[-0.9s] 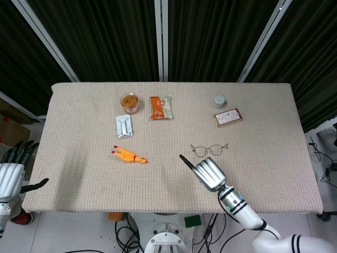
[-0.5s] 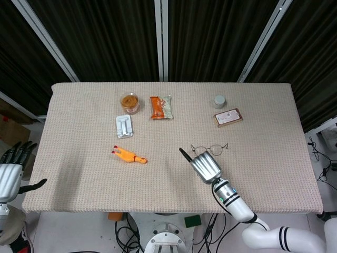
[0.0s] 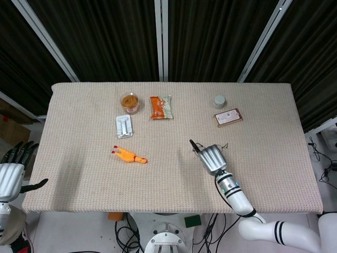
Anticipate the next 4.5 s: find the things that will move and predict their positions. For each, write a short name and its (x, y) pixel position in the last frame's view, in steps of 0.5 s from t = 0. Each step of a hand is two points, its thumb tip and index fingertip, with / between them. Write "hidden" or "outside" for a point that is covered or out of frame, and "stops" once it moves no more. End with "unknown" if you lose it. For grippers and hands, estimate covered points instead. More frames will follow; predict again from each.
right robot hand: (204, 160)/(190, 140) (219, 161)/(208, 141) (209, 165)/(194, 144) (234, 157)/(225, 129) (238, 156)/(232, 132) (221, 160)/(212, 139) (213, 161)/(203, 142) (215, 166)/(205, 147) (217, 168)/(208, 149) (223, 165)/(212, 144)

